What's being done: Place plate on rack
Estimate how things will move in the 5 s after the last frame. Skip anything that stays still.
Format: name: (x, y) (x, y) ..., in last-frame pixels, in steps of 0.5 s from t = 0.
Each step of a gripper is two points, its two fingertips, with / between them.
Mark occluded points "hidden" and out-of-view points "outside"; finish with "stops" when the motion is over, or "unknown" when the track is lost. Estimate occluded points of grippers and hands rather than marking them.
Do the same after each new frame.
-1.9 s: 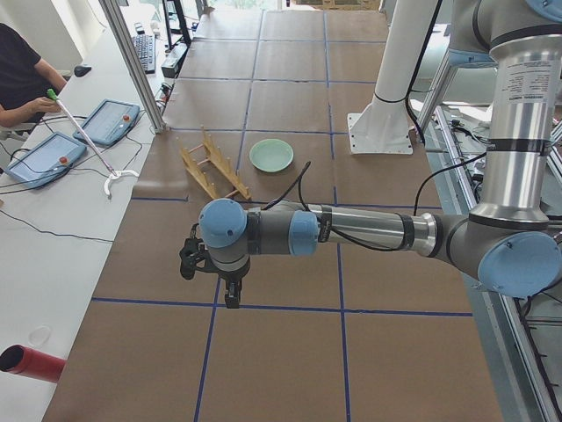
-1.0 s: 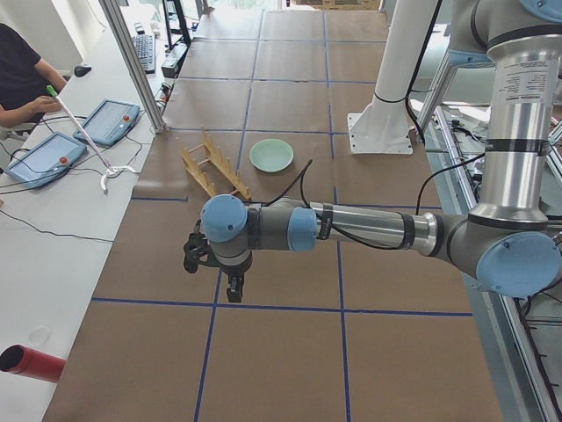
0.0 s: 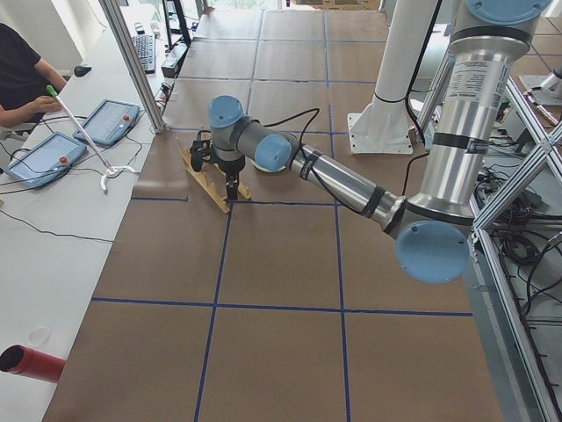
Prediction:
light green plate: (271, 156) (271, 156) (271, 156) (271, 156) (271, 156) (271, 156) (269, 151) (260, 134) (248, 115) (224, 104) (198, 107)
robot's left gripper: (234, 200)/(235, 176) (251, 150)/(248, 132) (265, 141)/(264, 127) (270, 146)/(270, 134) (270, 147)/(271, 138) (272, 146)/(273, 140) (274, 145)/(275, 142) (267, 132)/(267, 132) (243, 92)/(243, 92) (220, 79)/(220, 78) (188, 84)/(188, 83)

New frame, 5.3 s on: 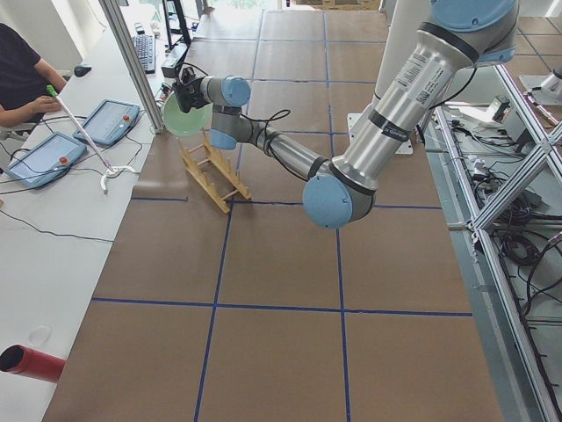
light green plate: (186, 113) (186, 120) (187, 127) (191, 133) (195, 138) stops
robot's left gripper: (181, 89)/(181, 88) (180, 98)/(180, 97) (182, 104)/(182, 104) (188, 112)/(187, 111) (191, 116)/(191, 115) (194, 119)/(192, 113) (190, 128)/(185, 104) (183, 168)/(183, 143) (186, 237)/(197, 211) (229, 316)/(241, 284) (257, 314)/(263, 280)

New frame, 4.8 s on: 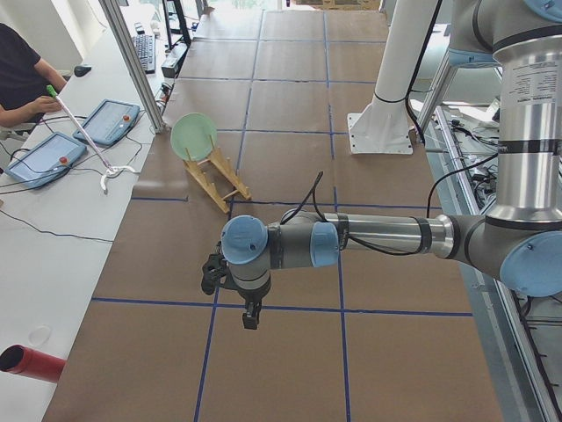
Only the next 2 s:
robot's left gripper: (254, 321)/(261, 287) (256, 309)/(262, 275) (256, 309)/(263, 276) (254, 308)/(262, 275) (245, 299)/(253, 266)

